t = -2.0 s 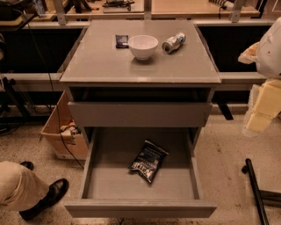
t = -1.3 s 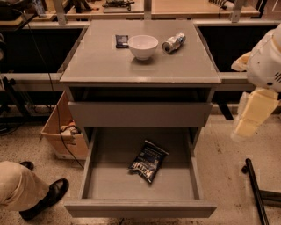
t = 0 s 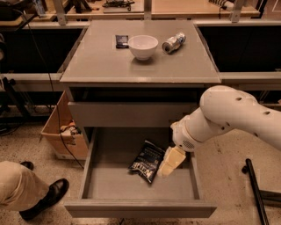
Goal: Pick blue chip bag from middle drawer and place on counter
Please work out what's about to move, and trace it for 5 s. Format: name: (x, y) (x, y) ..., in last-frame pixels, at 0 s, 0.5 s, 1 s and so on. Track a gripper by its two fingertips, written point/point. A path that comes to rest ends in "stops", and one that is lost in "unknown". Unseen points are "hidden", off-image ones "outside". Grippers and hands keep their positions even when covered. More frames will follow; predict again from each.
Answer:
robot gripper with yellow fingers: (161, 175)/(171, 127) (157, 178)/(168, 130) (148, 180)/(162, 136) (144, 176)/(158, 141) (142, 175)/(156, 145) (142, 176)/(155, 145) (142, 176)/(155, 146) (140, 176)/(152, 149) (138, 171)/(148, 153) (141, 169)/(149, 155) (148, 165)/(156, 153)

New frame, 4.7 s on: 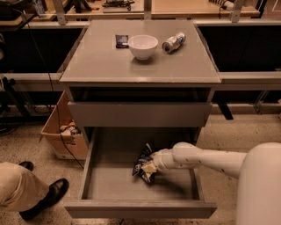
blue chip bag: (146, 163) (153, 160) (162, 154) (172, 147) (182, 140) (187, 126) (198, 101) (203, 80) (198, 65) (193, 50) (186, 49)
robot gripper with yellow fingers: (143, 168)/(151, 156) (150, 164)/(158, 152) (160, 157)/(168, 145) (172, 150)/(179, 138) (183, 142)/(190, 130) (188, 129)/(195, 115) (199, 105)/(207, 90) (203, 85)/(212, 69) (198, 70)/(207, 54) (192, 55)/(202, 40) (186, 53)/(195, 39)

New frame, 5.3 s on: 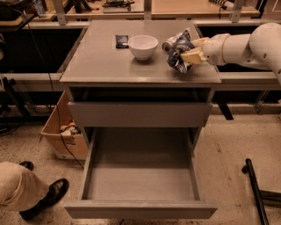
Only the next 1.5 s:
blue chip bag: (181, 53) (175, 60) (174, 63) (175, 64)
robot gripper with yellow fingers: (181, 56)/(190, 43) (173, 59)/(183, 43) (175, 64)/(189, 40) (183, 71)/(202, 35)

